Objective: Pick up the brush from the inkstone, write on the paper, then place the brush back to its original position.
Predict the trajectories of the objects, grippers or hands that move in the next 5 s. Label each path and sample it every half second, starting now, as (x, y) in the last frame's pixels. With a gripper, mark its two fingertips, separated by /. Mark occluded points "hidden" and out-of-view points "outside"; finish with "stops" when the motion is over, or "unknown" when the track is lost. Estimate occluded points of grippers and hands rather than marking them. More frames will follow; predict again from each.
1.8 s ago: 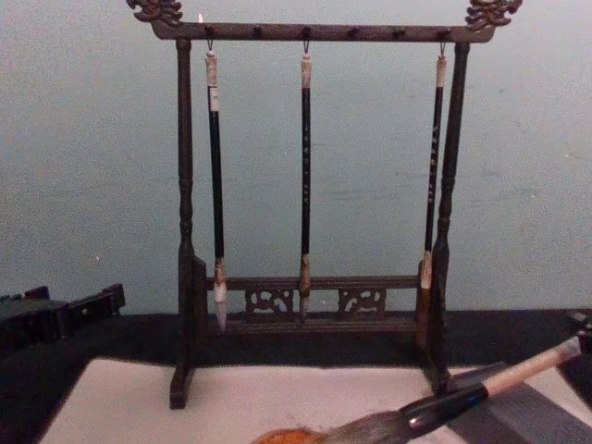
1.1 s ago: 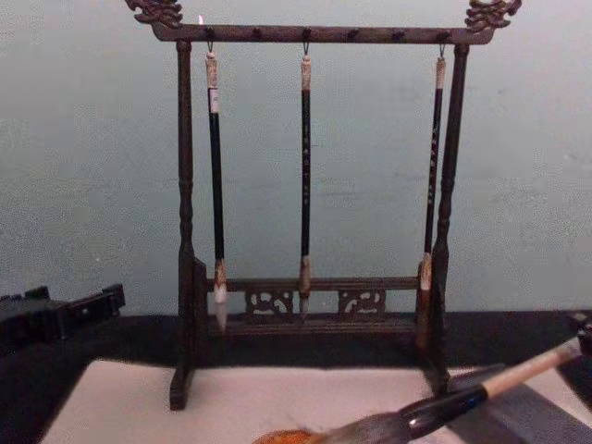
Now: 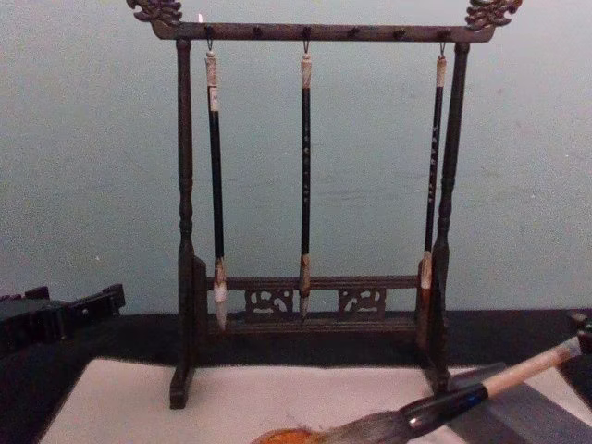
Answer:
right gripper: (573, 319)/(582, 342) (574, 317)/(583, 340) outside outside outside (578, 292)/(590, 358) (556, 297)/(590, 365) (546, 291)/(590, 362) (545, 292)/(590, 359) (548, 302)/(581, 351) (551, 311)/(572, 343)

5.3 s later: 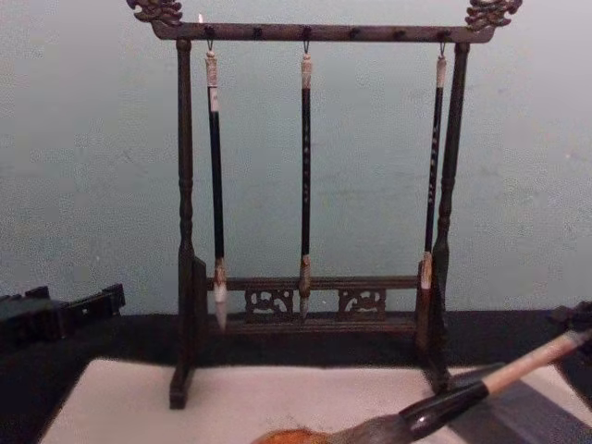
large calligraphy brush with wooden handle: (441, 408) (444, 352) (407, 327) (336, 302) (293, 335) (336, 374) (349, 358) (362, 342) (375, 326) (330, 369) (335, 372)
right gripper: (552, 316)/(566, 339) (564, 259)/(570, 278) (500, 168)/(506, 188) (384, 107)/(393, 127) (308, 142)/(317, 155) (340, 193)/(350, 204) (361, 175)/(370, 186) (382, 156)/(390, 168) (402, 137)/(410, 150) (355, 188)/(363, 201) (361, 195)/(369, 208)

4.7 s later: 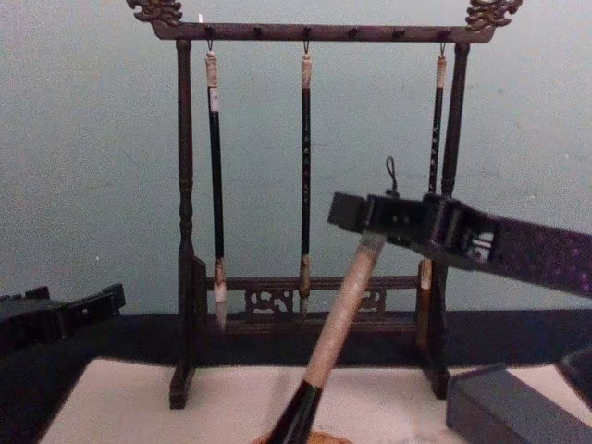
large calligraphy brush with wooden handle: (312, 387) (350, 363) (388, 339) (346, 327) (291, 370) (307, 414) (364, 414) (369, 311) (382, 282) (398, 321) (414, 360)
right gripper: (336, 209)/(344, 222) (377, 185)/(385, 198) (419, 161)/(427, 174) (381, 147)/(390, 161) (314, 191)/(323, 203) (321, 239)/(329, 249) (377, 246)/(385, 254) (428, 141)/(437, 156) (482, 132)/(487, 154) (500, 195)/(505, 216) (518, 257)/(523, 278)

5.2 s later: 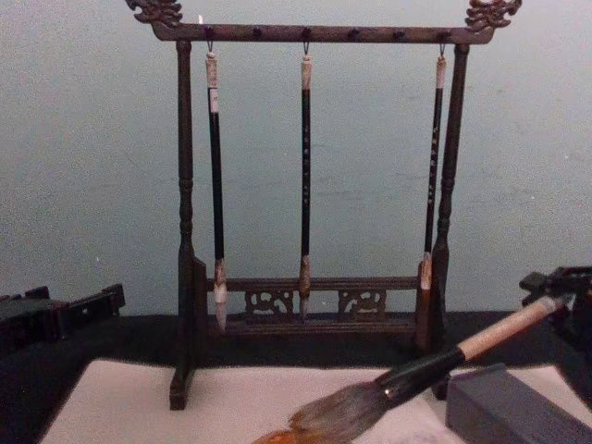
large calligraphy brush with wooden handle: (421, 376) (414, 396) (412, 401) (413, 405) stops
right gripper: (525, 282)/(530, 302) (524, 305)/(531, 325) (521, 312)/(530, 332) (519, 316)/(529, 337) (518, 315)/(530, 339) (515, 302)/(535, 357) (517, 291)/(541, 364) (529, 282)/(556, 349) (553, 267)/(582, 314) (542, 260)/(587, 282) (508, 259)/(578, 251)

